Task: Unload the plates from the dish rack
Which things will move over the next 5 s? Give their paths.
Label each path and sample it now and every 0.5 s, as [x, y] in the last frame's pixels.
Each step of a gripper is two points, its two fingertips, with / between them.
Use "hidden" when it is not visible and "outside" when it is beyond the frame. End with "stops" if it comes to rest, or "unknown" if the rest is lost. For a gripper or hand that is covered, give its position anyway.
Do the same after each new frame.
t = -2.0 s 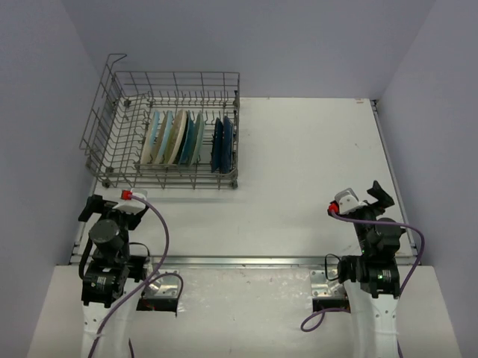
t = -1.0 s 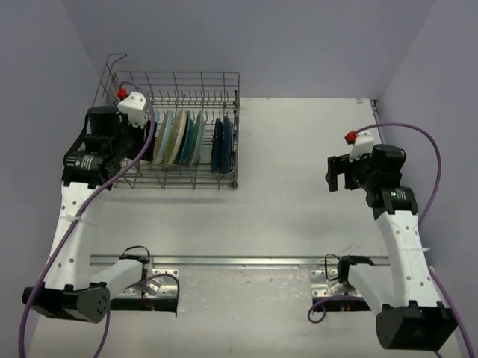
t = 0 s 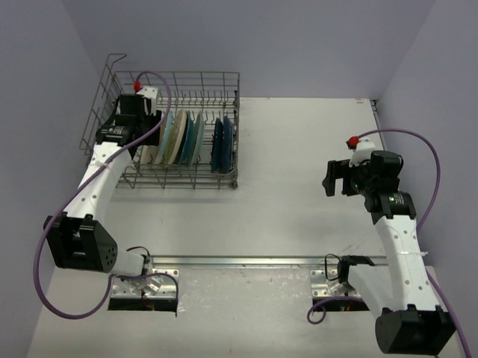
cream and light blue plate: [150, 137] [150, 137] [150, 137] [150, 137] [148, 132] [147, 117] [163, 131] [203, 137] [228, 154] [236, 156] [275, 148]
robot's left gripper: [140, 134]/[152, 136] [146, 137]/[156, 139] [150, 138]/[153, 138] [152, 136]/[154, 137] [151, 134]/[153, 134] [147, 114]/[149, 115] [162, 108]/[164, 110] [204, 148]/[204, 150] [224, 169]/[223, 170] [226, 170]/[225, 171] [217, 152]/[213, 165]
robot's right gripper: [324, 182]/[351, 177] [324, 183]/[350, 179] [323, 184]/[349, 180] [322, 186]/[348, 182] [319, 186]/[344, 182] [316, 179]/[340, 177] [311, 171]/[332, 171] [295, 155]/[304, 163] [266, 153]/[273, 163] [253, 155]/[253, 155] [290, 152]/[290, 154]

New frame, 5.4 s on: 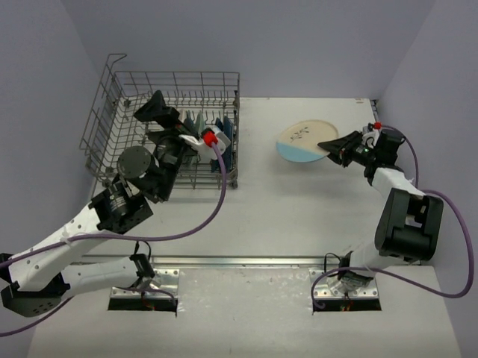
cream and light blue plate: [163, 137] hidden [163, 137] [163, 137] [163, 137] [163, 137] [163, 137] [163, 137] [157, 117] [160, 112] [201, 132]
robot's left gripper: [161, 91]/[186, 117] [162, 93]/[191, 118] [150, 106]/[180, 124] [146, 109]/[176, 124] [137, 119]/[164, 126] [152, 130]/[165, 134] [158, 133]/[169, 137] [162, 133]/[164, 133] [159, 123]/[162, 124] [160, 95]/[163, 96] [217, 133]/[218, 136]
robot's right gripper: [318, 144]/[318, 147] [319, 145]/[320, 148] [322, 142]/[324, 148] [324, 146]/[334, 155] [318, 137]/[339, 145] [325, 130]/[350, 131] [331, 132]/[358, 131] [329, 140]/[355, 139] [321, 144]/[345, 144] [314, 146]/[335, 148] [299, 150]/[312, 157]

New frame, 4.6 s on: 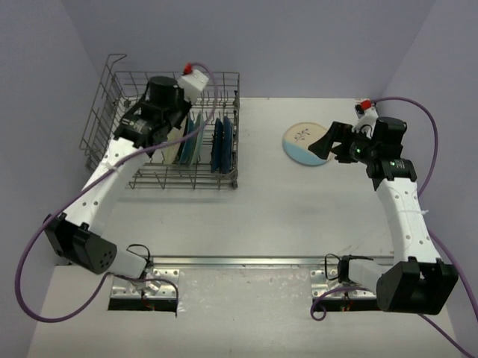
cream and light blue plate: [166, 119] [214, 136] [239, 157] [235, 158] [237, 159] [237, 156] [247, 153] [283, 134] [309, 138] [317, 143] [314, 143]
robot's left gripper: [176, 105]/[178, 106] [219, 142]/[219, 144] [239, 170]/[238, 172] [238, 174]/[237, 175] [238, 173]/[237, 175] [239, 172]/[238, 173] [238, 164]/[233, 176] [227, 145]/[227, 165] [153, 86]/[186, 106] [142, 114]/[174, 124] [140, 121]/[171, 129]
robot's right gripper: [311, 146]/[331, 149] [296, 149]/[307, 158] [264, 162]/[272, 173] [262, 159]/[262, 159] [263, 159]/[263, 159] [262, 157]/[262, 157] [269, 156]/[269, 157] [301, 139]/[301, 140] [335, 146]/[335, 147] [339, 151]/[339, 152] [333, 151]/[333, 152]

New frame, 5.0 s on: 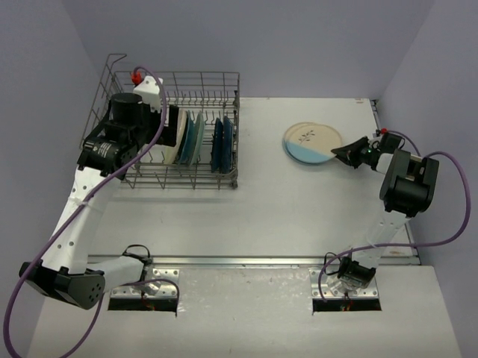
cream and green plate: [176, 137] [176, 137] [176, 137] [176, 137] [176, 137] [176, 137] [175, 136] [175, 128] [192, 125] [227, 135] [233, 144]
robot's left gripper: [140, 121]/[171, 129] [139, 125]/[170, 133] [147, 131]/[176, 139] [162, 137]/[180, 142] [168, 133]/[179, 136] [171, 132]/[180, 135] [174, 132]/[176, 133] [173, 114]/[175, 114] [209, 123]/[211, 126] [238, 153]/[238, 155] [243, 164]/[242, 165]
robot's right gripper: [333, 151]/[333, 152] [329, 150]/[334, 160] [334, 144]/[347, 158] [338, 143]/[359, 151] [336, 144]/[358, 150] [336, 144]/[357, 150] [332, 145]/[352, 151] [330, 146]/[349, 151] [316, 145]/[329, 151] [285, 149]/[288, 159] [268, 153]/[270, 160]

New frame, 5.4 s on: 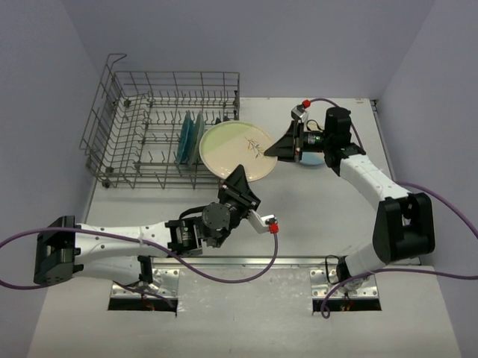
cream and green plate: [238, 151] [248, 150] [278, 143] [308, 137] [313, 138] stops
robot's left gripper: [242, 166]/[242, 167] [246, 161]/[241, 173] [226, 110]/[235, 134] [161, 62]/[196, 79] [132, 90]/[167, 101] [135, 103]/[168, 113] [136, 112]/[169, 121] [134, 114]/[167, 123] [150, 136]/[177, 144] [169, 133]/[189, 139] [180, 132]/[193, 136]
robot's right gripper: [264, 154]/[265, 156] [268, 155]/[268, 156] [309, 136]/[309, 138] [329, 137]/[329, 139] [331, 136]/[331, 138] [332, 148]/[333, 149] [332, 148]/[339, 153] [327, 141]/[336, 144] [330, 124]/[354, 127] [329, 155]/[355, 154] [330, 158]/[356, 156]

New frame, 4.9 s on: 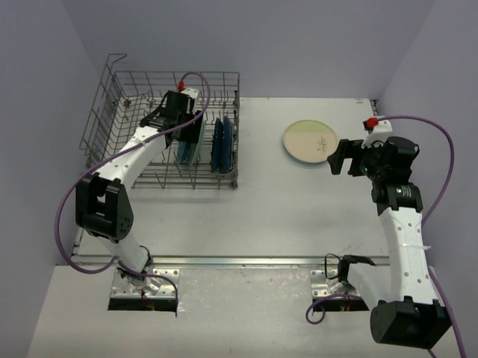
teal scalloped plate: [186, 138] [186, 138] [183, 133] [167, 120] [204, 133] [235, 147] [247, 157] [249, 161] [290, 143] [312, 136] [318, 136]
robot's left gripper: [178, 131]/[194, 136] [185, 134]/[192, 136] [186, 134]/[187, 135] [178, 107]/[180, 108] [221, 148]/[222, 150] [235, 170]/[234, 172] [240, 174]/[239, 175] [244, 174]/[241, 179] [217, 115]/[226, 142] [155, 90]/[187, 107] [155, 106]/[186, 120]
robot's right gripper: [330, 157]/[357, 155] [326, 161]/[351, 160] [322, 161]/[346, 160] [319, 161]/[342, 161] [309, 151]/[324, 154] [290, 155]/[298, 163] [270, 160]/[277, 163] [270, 157]/[270, 157] [317, 141]/[317, 141] [336, 138]/[336, 138] [335, 145]/[335, 145]

